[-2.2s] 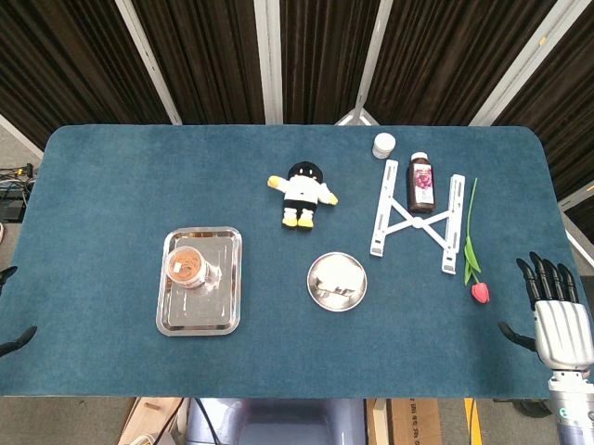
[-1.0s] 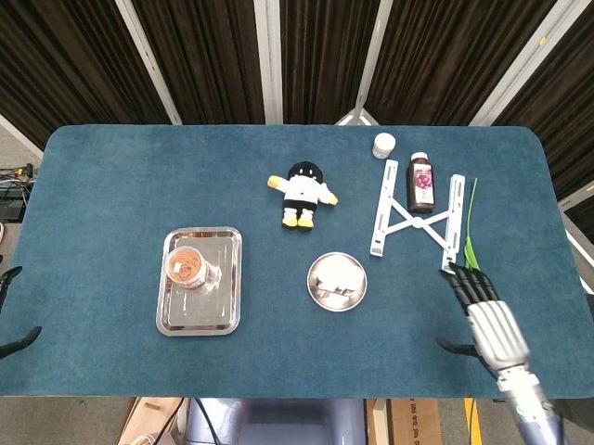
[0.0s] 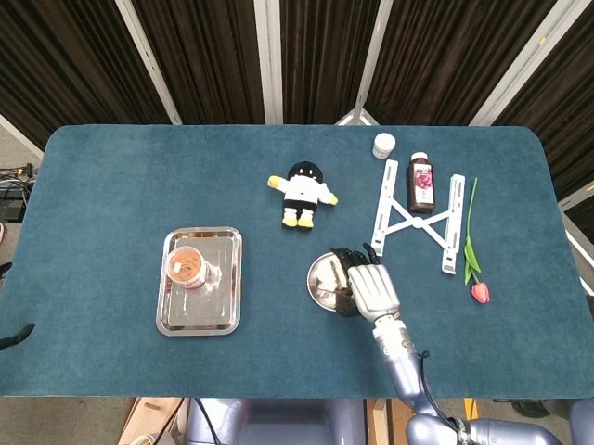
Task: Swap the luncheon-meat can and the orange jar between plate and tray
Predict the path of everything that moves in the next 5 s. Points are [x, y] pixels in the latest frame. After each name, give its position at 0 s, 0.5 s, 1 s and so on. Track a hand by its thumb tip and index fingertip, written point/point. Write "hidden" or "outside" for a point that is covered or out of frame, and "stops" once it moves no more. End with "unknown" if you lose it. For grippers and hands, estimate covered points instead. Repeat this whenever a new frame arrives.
luncheon-meat can: [338, 279] [338, 279] [335, 275] [319, 265] [279, 257] [265, 255] stops
left robot hand: [33, 324]/[11, 264] [29, 323]/[5, 262] [27, 323]/[3, 263] [22, 321]/[0, 261] [12, 320]/[0, 261] outside [6, 317]/[0, 257] [37, 314]/[26, 251] [106, 303]/[103, 241] [164, 293]/[173, 235] [180, 292]/[192, 237]
right robot hand: [338, 309]/[332, 250] [337, 295]/[333, 247] [334, 289]/[332, 252] [319, 281]/[316, 245] [281, 275]/[275, 236] [265, 272]/[259, 229] [283, 273]/[273, 210] [378, 293]/[378, 228] [450, 315]/[460, 249] [469, 324]/[482, 259] [471, 322]/[486, 257]

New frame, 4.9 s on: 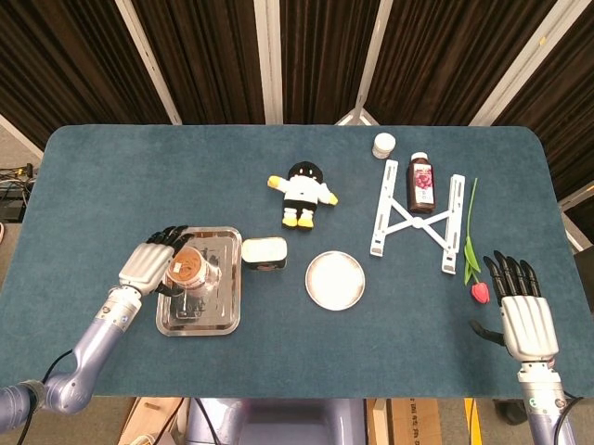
orange jar: [187, 268] [190, 266] [196, 264] [206, 266] [237, 284] [264, 294] [267, 304] stops
left robot hand: [181, 291]/[193, 235] [182, 288]/[195, 239] [188, 284]/[200, 239] [197, 286]/[212, 242] [223, 305]/[245, 260] [250, 313]/[272, 269] [254, 324]/[277, 280] [253, 328]/[277, 284] [254, 329]/[280, 281] [256, 326]/[282, 271] [261, 286]/[278, 231]
right robot hand: [471, 322]/[484, 258] [472, 323]/[487, 256] [471, 324]/[487, 258] [471, 325]/[487, 258] [475, 322]/[492, 256] [481, 319]/[502, 254] stops

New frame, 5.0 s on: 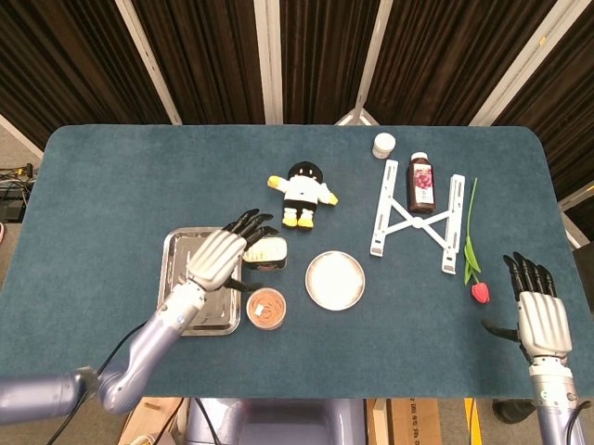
luncheon-meat can: [265, 253] [265, 253] [265, 253] [267, 254] [258, 251] [206, 259] [189, 272] stops
left robot hand: [261, 286]/[278, 231] [259, 272]/[274, 220] [268, 280]/[280, 235] [268, 272]/[278, 235] [261, 268]/[268, 231] [211, 276]/[217, 240] [194, 288]/[202, 250] [185, 292]/[192, 242] [139, 299]/[139, 243] [88, 321]/[82, 266] [89, 327]/[84, 271]
right robot hand: [483, 322]/[504, 256] [483, 322]/[505, 257] [483, 322]/[504, 257] [481, 325]/[499, 259] [478, 326]/[496, 260] [477, 326]/[494, 260] [479, 325]/[497, 260] [478, 327]/[496, 261] [458, 332]/[468, 265] [392, 346]/[378, 280] [321, 353]/[290, 290]

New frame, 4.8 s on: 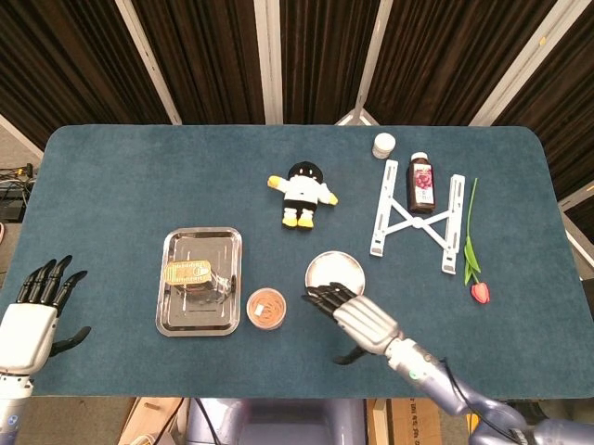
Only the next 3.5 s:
orange jar: [266, 309] [266, 309] [266, 309] [271, 308] [307, 286] [329, 277] [336, 278] [336, 279]
left robot hand: [90, 328]/[86, 273] [87, 325]/[81, 270] [79, 321]/[68, 264] [71, 317]/[55, 261] [71, 317]/[53, 260] [71, 317]/[53, 260] [69, 316]/[54, 260] [71, 324]/[59, 267]
right robot hand: [335, 360]/[303, 297] [300, 343]/[272, 280] [278, 337]/[251, 277] [281, 329]/[261, 282] [313, 308]/[297, 261] [335, 297]/[320, 253] [360, 294]/[342, 236] [433, 309]/[430, 244]

